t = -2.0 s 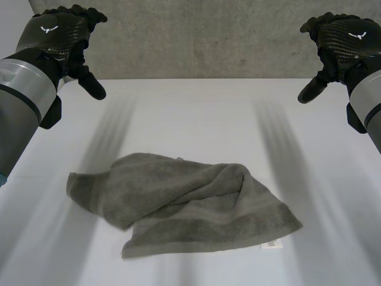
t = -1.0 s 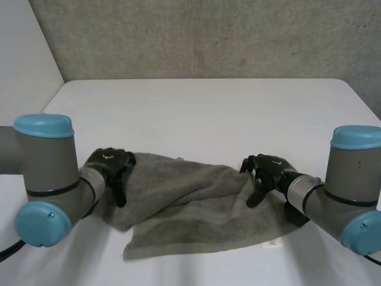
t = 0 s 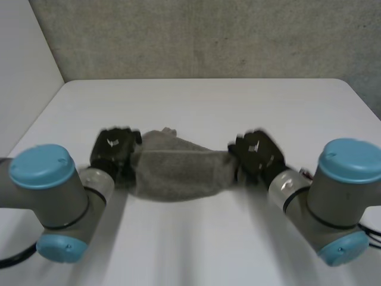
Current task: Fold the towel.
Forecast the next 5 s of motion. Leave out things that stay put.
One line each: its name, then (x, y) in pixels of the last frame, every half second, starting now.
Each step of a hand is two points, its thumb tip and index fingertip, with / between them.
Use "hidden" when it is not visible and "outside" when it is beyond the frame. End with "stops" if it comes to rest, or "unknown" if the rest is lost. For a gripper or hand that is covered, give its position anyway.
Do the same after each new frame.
gray towel: (184, 170) (184, 170) (184, 170) (188, 129) (193, 79) (195, 107) (204, 140) (208, 153) (208, 155) (207, 156) (206, 158)
left robot hand: (129, 162)/(139, 143) (128, 154)/(138, 117) (117, 171)/(127, 141) (106, 122)/(111, 99) (95, 54)/(95, 37) (104, 101)/(109, 86) (113, 143)/(119, 127) (115, 166)/(124, 148) (117, 176)/(130, 155) (121, 191)/(138, 156) (126, 190)/(144, 159)
right robot hand: (238, 166)/(230, 151) (265, 168)/(253, 129) (286, 180)/(273, 140) (297, 122)/(288, 93) (307, 46)/(302, 29) (275, 97)/(268, 82) (283, 150)/(269, 106) (279, 200)/(263, 151) (271, 205)/(261, 178) (266, 200)/(255, 175) (263, 196)/(255, 178)

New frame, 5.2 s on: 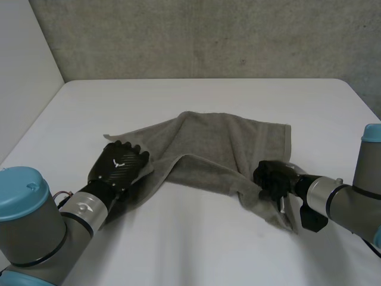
gray towel: (205, 160) (205, 160) (207, 161) (213, 158) (224, 154) (225, 152) (225, 153) (224, 135) (191, 96) (126, 82) (117, 108)
left robot hand: (129, 188)/(146, 161) (128, 181)/(141, 157) (96, 163)/(107, 128) (158, 192)/(181, 142) (181, 202)/(188, 157) (159, 184)/(162, 162) (169, 195)/(175, 176) (140, 137)/(148, 117) (95, 49)/(106, 29) outside (90, 56)/(99, 38)
right robot hand: (263, 194)/(256, 181) (304, 147)/(294, 136) (306, 153)/(300, 142) (310, 137)/(305, 127) (309, 121)/(304, 111) (311, 121)/(306, 112) (311, 120)/(306, 112) (319, 85)/(312, 76) (330, 36)/(320, 26) outside (258, 128)/(244, 81)

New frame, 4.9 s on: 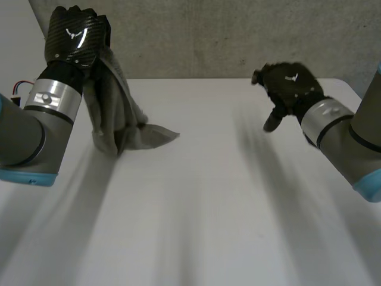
gray towel: (118, 110) (113, 98) (101, 128) (128, 118) (190, 69) (201, 168) (207, 185) (214, 194) (182, 57) (180, 122) (183, 144)
left robot hand: (98, 64)/(107, 46) (58, 27)/(67, 5) (54, 23)/(65, 2) (74, 26)/(83, 10) (121, 67)/(128, 52) (135, 142)/(145, 124) (130, 153)/(141, 134) (128, 160)/(140, 142) (92, 25)/(98, 9) (118, 124)/(124, 110) (120, 173)/(131, 158)
right robot hand: (267, 129)/(254, 82) (223, 126)/(207, 74) (148, 182)/(142, 150) (149, 167)/(154, 145) (231, 80)/(224, 63) (235, 187)/(224, 174) (240, 198)/(224, 180) (244, 188)/(221, 160) (285, 7)/(280, 0) (261, 126)/(252, 113) (301, 160)/(291, 147)

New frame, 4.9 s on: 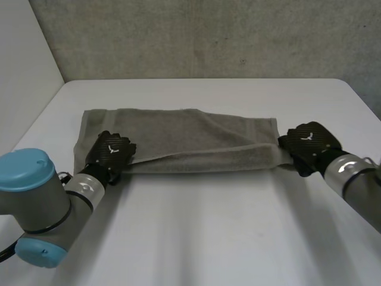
gray towel: (177, 142) (200, 151) (202, 155) (202, 153) (207, 143) (215, 120) (214, 134) (200, 69) (199, 114) (208, 133) (213, 137)
left robot hand: (121, 170)/(132, 155) (115, 180)/(127, 163) (106, 181)/(117, 164) (104, 182)/(115, 164) (94, 167)/(105, 148) (72, 128)/(86, 106) (95, 108)/(106, 91) (81, 54)/(89, 37) (101, 129)/(110, 115) (99, 149)/(109, 134) (101, 139)/(113, 117)
right robot hand: (291, 157)/(282, 145) (326, 168)/(315, 153) (334, 179)/(316, 153) (333, 170)/(321, 151) (350, 145)/(344, 132) (373, 94)/(368, 77) (336, 92)/(328, 78) (329, 55)/(323, 39) (304, 129)/(296, 117) (331, 145)/(324, 134) (338, 141)/(330, 122)

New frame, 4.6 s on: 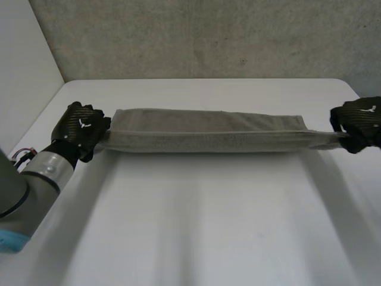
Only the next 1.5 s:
gray towel: (211, 132) (214, 138) (216, 144) (219, 150)
left robot hand: (95, 147)/(107, 130) (103, 137)/(115, 112) (110, 128)/(124, 94) (117, 119)/(132, 76)
right robot hand: (343, 142)/(336, 130) (337, 141)/(329, 119) (331, 139)/(321, 108) (325, 138)/(313, 97)

